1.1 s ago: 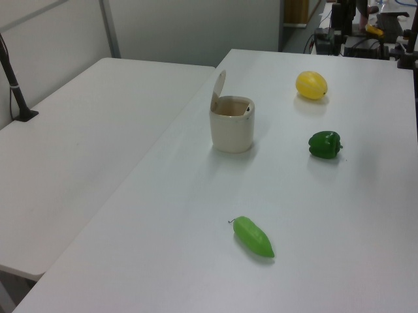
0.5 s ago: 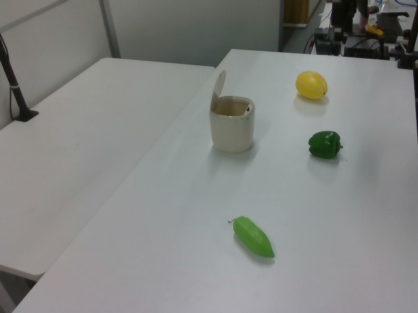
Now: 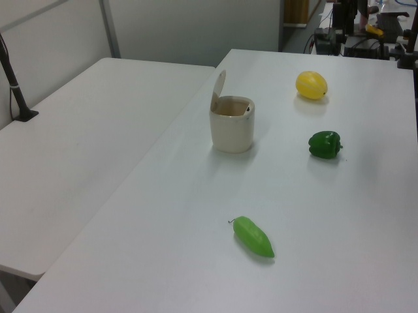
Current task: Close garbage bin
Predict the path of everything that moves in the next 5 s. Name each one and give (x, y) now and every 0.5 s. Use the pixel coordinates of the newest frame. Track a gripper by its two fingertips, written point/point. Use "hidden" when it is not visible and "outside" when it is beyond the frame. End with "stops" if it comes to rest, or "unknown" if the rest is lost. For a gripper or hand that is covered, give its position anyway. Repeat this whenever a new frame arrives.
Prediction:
white garbage bin lid: (218, 90) (218, 90) (218, 90) (218, 90) (218, 90) (218, 90) (218, 90) (218, 90) (224, 94) (230, 103) (232, 106)
gripper: (350, 34)/(341, 42) (348, 39)/(339, 47) (332, 42)/(331, 43) (289, 39)/(289, 39) (251, 32)/(251, 32) (223, 42)/(223, 42) (211, 56)/(211, 56) (211, 66)/(211, 66) (225, 87)/(225, 87) (236, 99)/(236, 99) (239, 106)/(239, 106)

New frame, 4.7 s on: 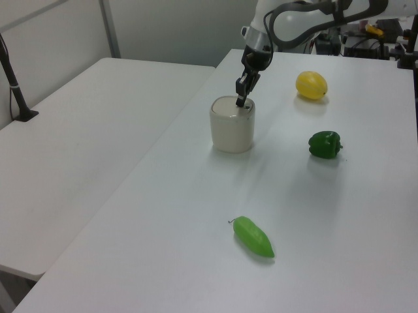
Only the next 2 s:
gripper: (239, 105)/(239, 105) (239, 106)/(239, 106) (249, 97)/(249, 97) (292, 73)/(290, 75) (323, 54)/(316, 63)

